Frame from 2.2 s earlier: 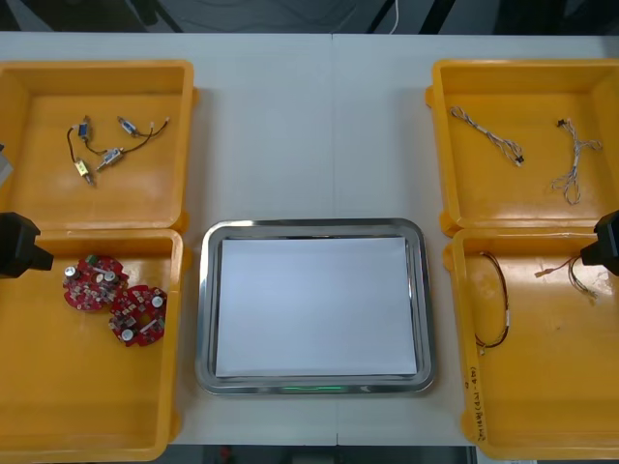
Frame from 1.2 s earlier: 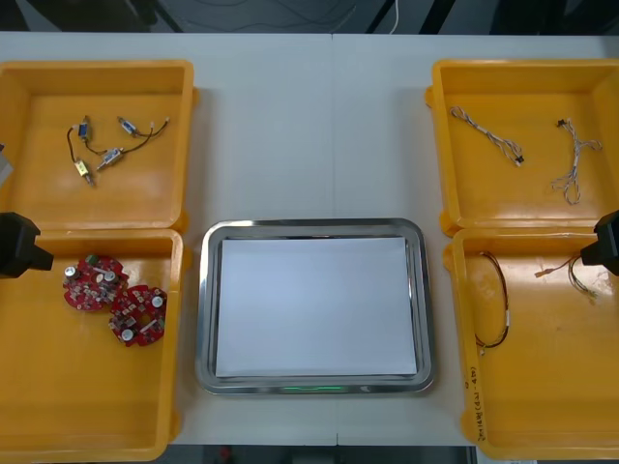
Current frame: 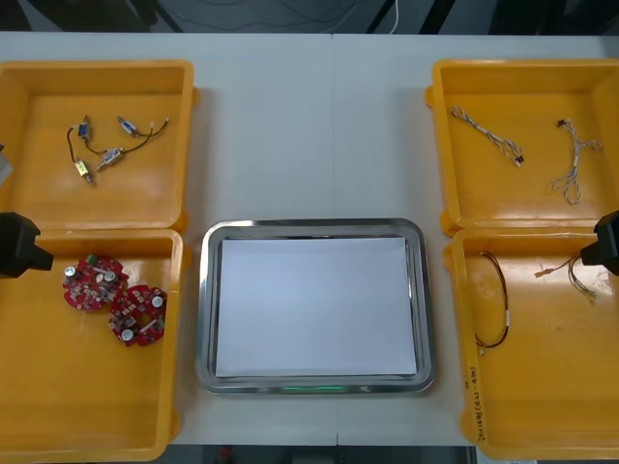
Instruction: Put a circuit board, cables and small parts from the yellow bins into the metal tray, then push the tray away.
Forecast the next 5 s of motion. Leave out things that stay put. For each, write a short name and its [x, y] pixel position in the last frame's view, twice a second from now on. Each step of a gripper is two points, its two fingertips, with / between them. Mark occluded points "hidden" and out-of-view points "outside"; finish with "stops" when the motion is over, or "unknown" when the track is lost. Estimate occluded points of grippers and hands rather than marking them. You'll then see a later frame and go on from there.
left gripper: [52, 263]/[40, 233] [52, 263]/[40, 233] [52, 263]/[40, 233] [52, 263]/[40, 233] [52, 263]/[40, 233] [52, 263]/[40, 233] [51, 261]/[38, 232] [48, 258]/[36, 230] [51, 252]/[37, 228] stops
right gripper: [581, 257]/[595, 229] [581, 257]/[595, 229] [581, 257]/[595, 229] [581, 257]/[595, 229] [581, 257]/[595, 229] [581, 257]/[595, 229] [585, 258]/[599, 230] [592, 261]/[607, 232] [575, 280]/[586, 256] [548, 292]/[560, 272] [519, 295]/[534, 280]

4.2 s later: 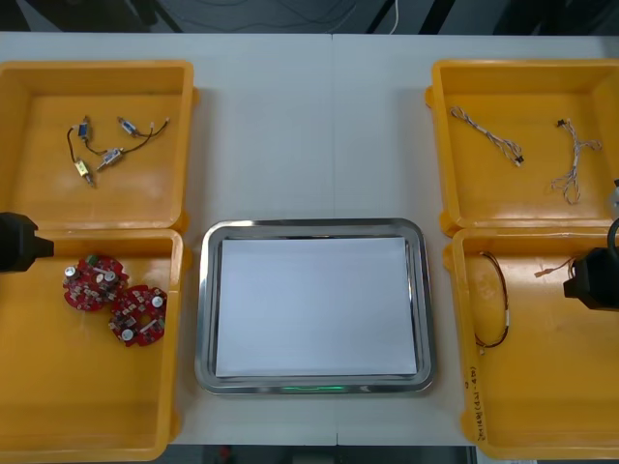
red circuit board: [95, 282] [95, 282] [95, 282] [95, 282] [95, 282] [95, 282] [95, 282] [96, 282] [89, 292] [72, 312] [53, 335]
multicolored wire harness: [502, 303] [502, 303] [502, 303] [502, 303] [502, 303] [502, 303] [502, 303] [502, 303] [512, 304] [546, 294] [589, 275]
left gripper: [53, 249]/[38, 228] [54, 249]/[39, 231] [55, 249]/[40, 235] [64, 253]/[48, 248] [80, 260]/[65, 270] [86, 265]/[69, 273] [91, 270]/[73, 276] [84, 272]/[73, 276] [73, 283]/[64, 285] [55, 303]/[46, 305] [34, 326]/[26, 328]
right gripper: [565, 290]/[575, 268] [536, 293]/[550, 276] [508, 296]/[524, 283] [489, 301]/[510, 293] [487, 309]/[512, 302] [487, 312]/[512, 306] [486, 315]/[512, 310] [493, 313]/[507, 310] [513, 310]/[520, 309] outside outside

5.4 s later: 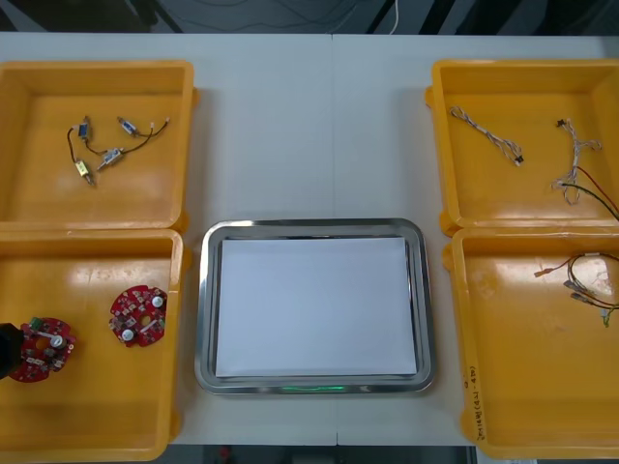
red circuit board: [42, 349] [50, 352] stops
multicolored wire harness: [609, 256] [564, 255] [524, 261] [503, 301] [486, 307] [477, 309] [478, 306] stops
left gripper: [22, 339]/[14, 341] [38, 340]/[22, 345] [52, 338]/[28, 346] [41, 332]/[16, 329] [39, 319]/[21, 311] [47, 315]/[29, 309] [63, 321]/[40, 326] [70, 322]/[45, 330] [72, 321]/[46, 330] [73, 323]/[47, 333] [61, 327]/[49, 332]
right gripper: outside outside [529, 257]/[535, 253] [505, 299]/[511, 295] [487, 307]/[493, 303] [477, 309]/[483, 305] [478, 305]/[484, 302] stops

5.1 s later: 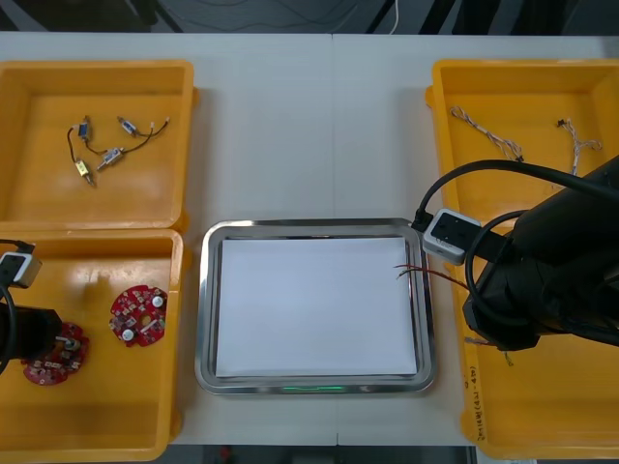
red circuit board: [54, 353] [53, 353] [18, 346] [16, 315] [55, 287] [140, 284] [191, 290] [222, 312] [247, 331] [249, 336] [250, 338]
left gripper: [59, 328]/[49, 332] [57, 328]/[48, 331] [22, 317]/[13, 320] [22, 283]/[11, 286] [64, 256]/[53, 259] [148, 255]/[137, 258] [198, 262]/[188, 264] [227, 286]/[217, 289] [251, 306]/[240, 309] [256, 309]/[238, 312] [260, 306]/[237, 308]

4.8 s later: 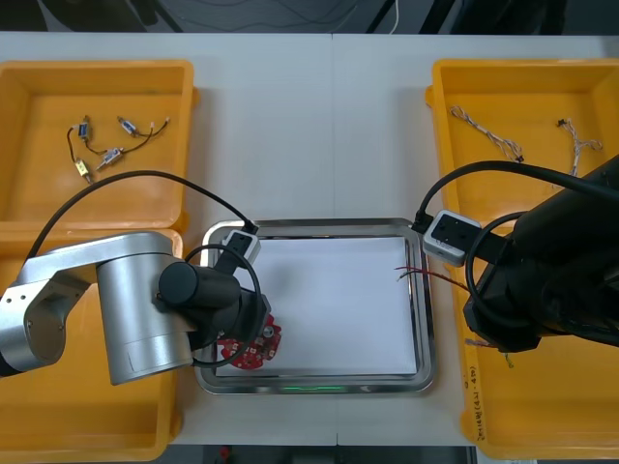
multicolored wire harness: [482, 306] [484, 307] [453, 297] [406, 294] [379, 307] [365, 323] [359, 330] stops
left gripper: [259, 311]/[236, 314] [261, 298]/[237, 299] [237, 269]/[223, 255] [168, 219]/[161, 188] [106, 186]/[99, 151] [61, 170]/[52, 137] [51, 163]/[42, 133] [64, 163]/[55, 136] [77, 163]/[67, 140] [87, 168]/[75, 148] [95, 170]/[79, 155]
right gripper: [482, 305]/[487, 302] [483, 305]/[489, 302] [456, 295]/[462, 291] [413, 289]/[416, 284] [387, 301]/[388, 295] [370, 319]/[371, 313] [363, 328]/[364, 319] [362, 332]/[363, 318] [362, 333]/[363, 315] [365, 325]/[368, 302] [374, 277]/[381, 252]

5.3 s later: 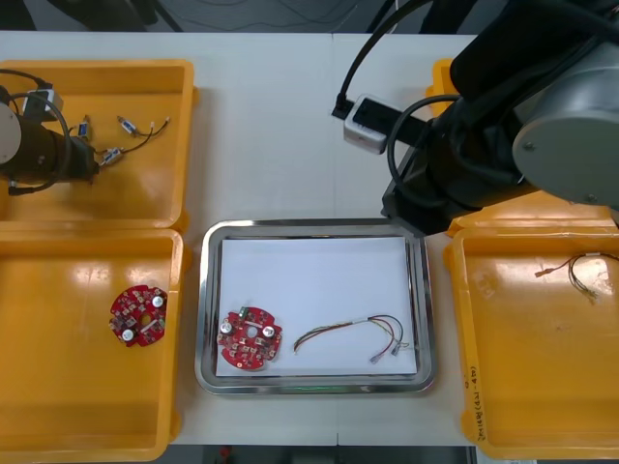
small metallic solenoid with wire: [80, 163] hidden [79, 163] [62, 159] [48, 154] [91, 158] [149, 160] [209, 191] hidden hidden hidden
left gripper: [98, 170]/[79, 160] [91, 168]/[77, 164] [86, 167]/[76, 165] [70, 163]/[59, 160] [57, 158]/[46, 155] [100, 161]/[89, 158] [158, 164]/[146, 161] [217, 195]/[205, 192] [243, 244]/[232, 241] [249, 261]/[238, 258] [252, 264]/[238, 259]
right gripper: [384, 214]/[397, 187] [459, 149]/[471, 117] [509, 129]/[520, 98] [542, 140]/[552, 108] [572, 154]/[582, 119] [574, 138]/[587, 101] [581, 131]/[593, 96] [580, 124]/[590, 92] [576, 135]/[586, 106] [574, 138]/[586, 111] [574, 148]/[583, 123]

